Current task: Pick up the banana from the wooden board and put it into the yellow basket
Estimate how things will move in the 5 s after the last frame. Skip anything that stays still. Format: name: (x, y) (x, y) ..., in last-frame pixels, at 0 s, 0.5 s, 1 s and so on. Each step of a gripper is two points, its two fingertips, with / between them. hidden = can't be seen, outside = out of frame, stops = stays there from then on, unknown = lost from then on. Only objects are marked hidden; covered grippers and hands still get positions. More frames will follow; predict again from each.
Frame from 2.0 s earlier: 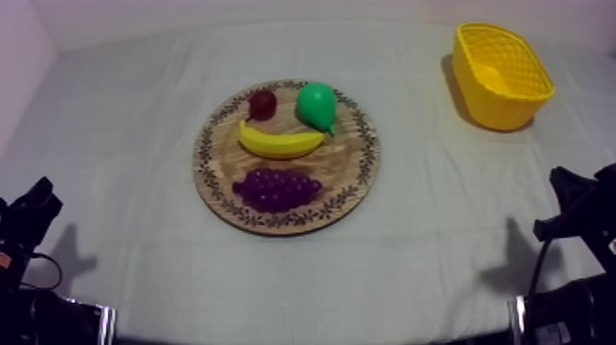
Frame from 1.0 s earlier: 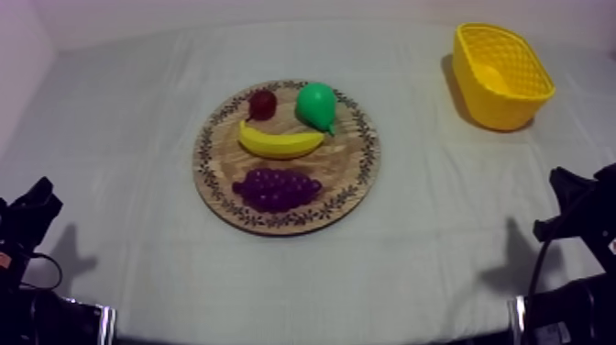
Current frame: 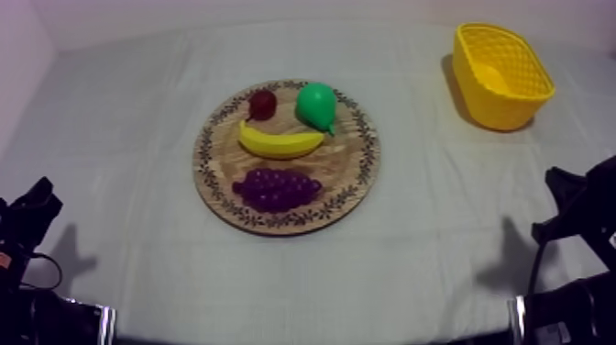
robot's right gripper: (550, 174)/(551, 174) (552, 126)/(552, 125) (520, 67)/(521, 67) (460, 40)/(460, 39) (400, 36)/(400, 35) (359, 38)/(359, 37) (337, 46)/(345, 29) (317, 83)/(331, 33) (300, 107)/(312, 60) (288, 141)/(294, 101) (279, 154)/(284, 118)

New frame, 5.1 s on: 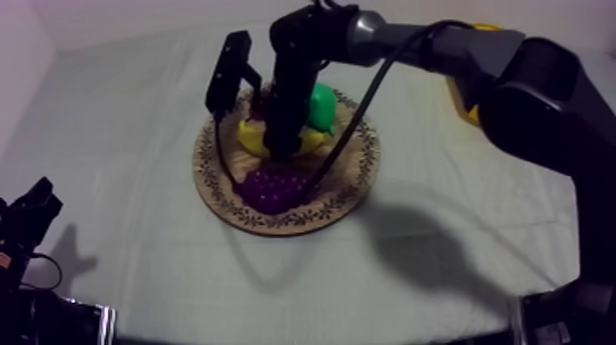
yellow banana: (279, 142) (296, 108) (313, 74) (434, 5) (502, 19) (514, 51) (513, 69) hidden hidden hidden hidden
robot's right gripper: (278, 157)/(283, 122) (276, 154)/(279, 137) (308, 92)/(312, 76) (408, 9)/outside (483, 8)/(499, 7) (501, 37)/(516, 40) (491, 55)/(524, 56) (540, 50)/(552, 51) (563, 117)/(564, 117) (558, 171)/(559, 171) (556, 175)/(557, 175)

